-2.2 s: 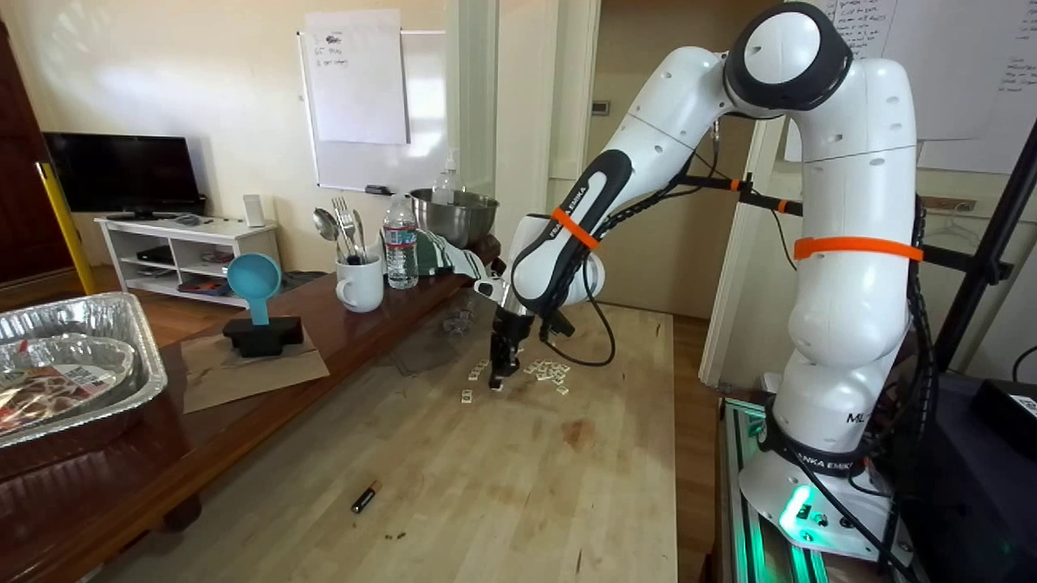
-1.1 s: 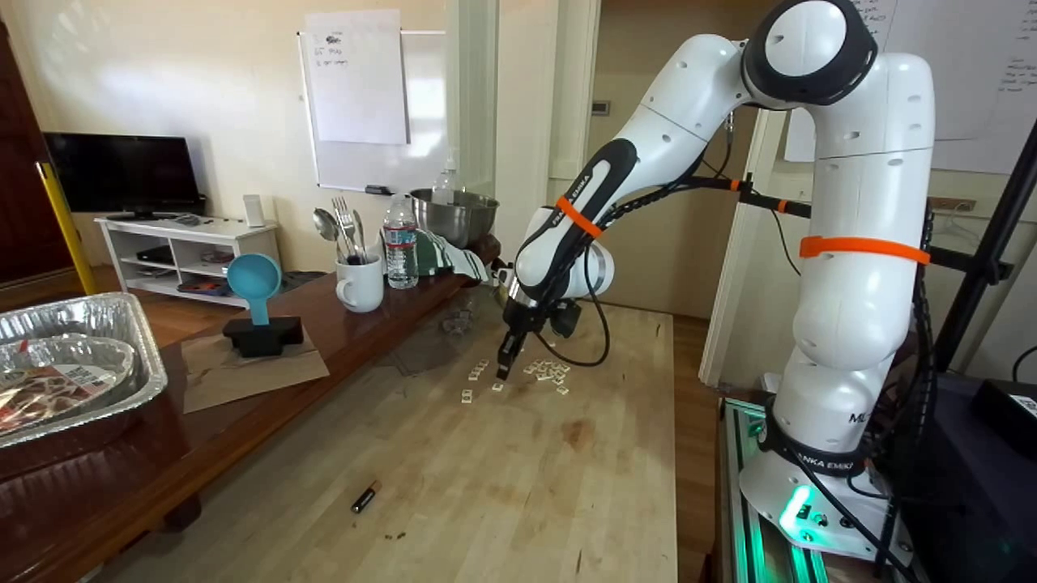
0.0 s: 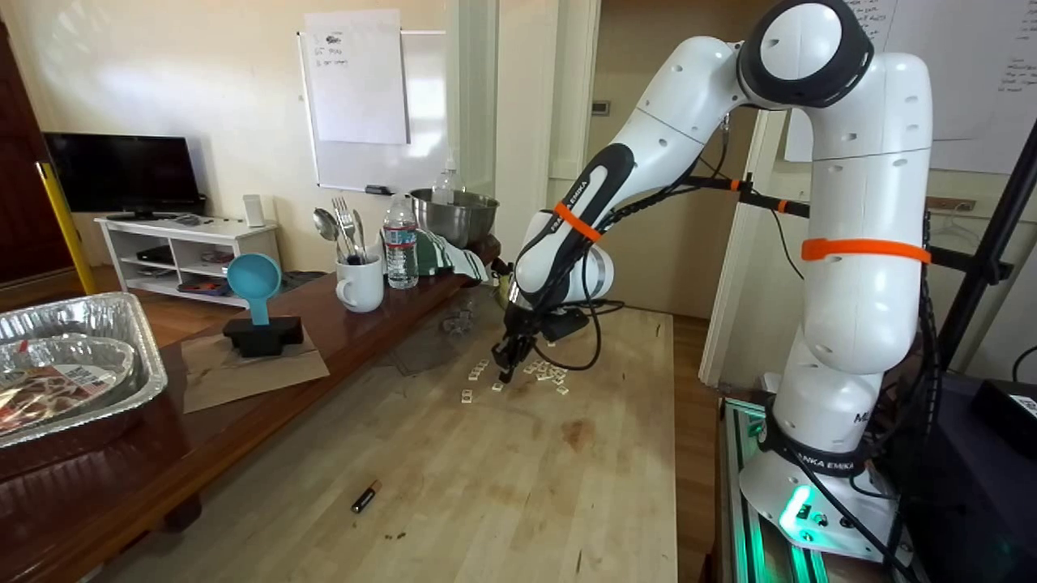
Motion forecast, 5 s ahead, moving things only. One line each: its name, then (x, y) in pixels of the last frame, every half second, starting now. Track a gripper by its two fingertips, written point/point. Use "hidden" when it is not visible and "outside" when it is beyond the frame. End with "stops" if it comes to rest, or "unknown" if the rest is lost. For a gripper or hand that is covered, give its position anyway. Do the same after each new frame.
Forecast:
cream letter tile: (497, 387) (497, 387) (495, 387) (494, 389) (493, 389) (491, 390) (485, 390) (475, 388) stops
gripper: (505, 381)/(505, 381) (507, 386)/(507, 386) (503, 385)/(503, 385) (494, 380)/(494, 380) (492, 381)/(492, 382) (493, 385)/(493, 385) (486, 384)/(486, 384) (474, 382)/(474, 382) stops

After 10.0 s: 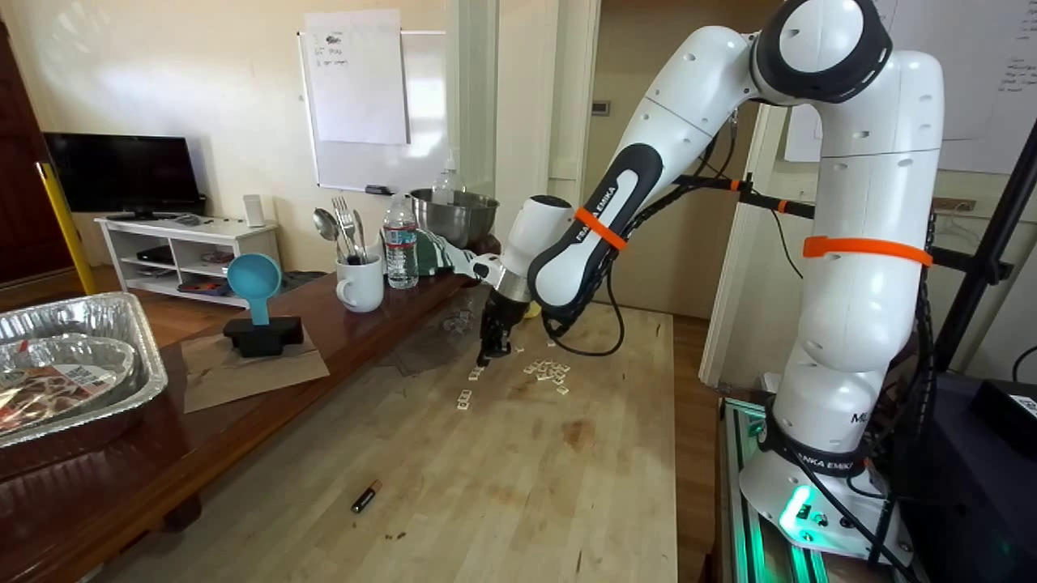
cream letter tile: (473, 377) (473, 377) (473, 377) (473, 377) (475, 377) (491, 377) (506, 370) stops
gripper: (482, 364)/(482, 364) (484, 355)/(484, 355) (477, 363)/(477, 363) (469, 374)/(469, 375) (468, 374)/(468, 375) (486, 376)/(486, 376) (503, 366)/(503, 367) (495, 349)/(494, 349) (483, 344)/(483, 344) (483, 353)/(483, 353) (485, 360)/(484, 360)

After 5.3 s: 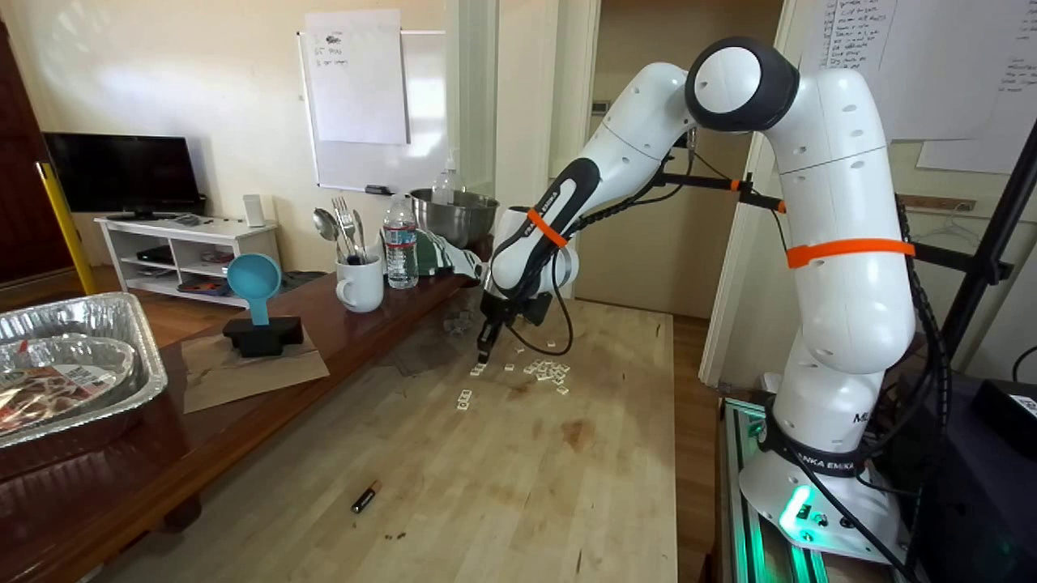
gripper: (483, 361)/(483, 361) (480, 363)/(480, 364) (478, 365)/(478, 365) (475, 367)/(475, 367) (473, 369)/(473, 369) (472, 371)/(472, 371) (474, 375)/(474, 375) (468, 380)/(468, 380) stops

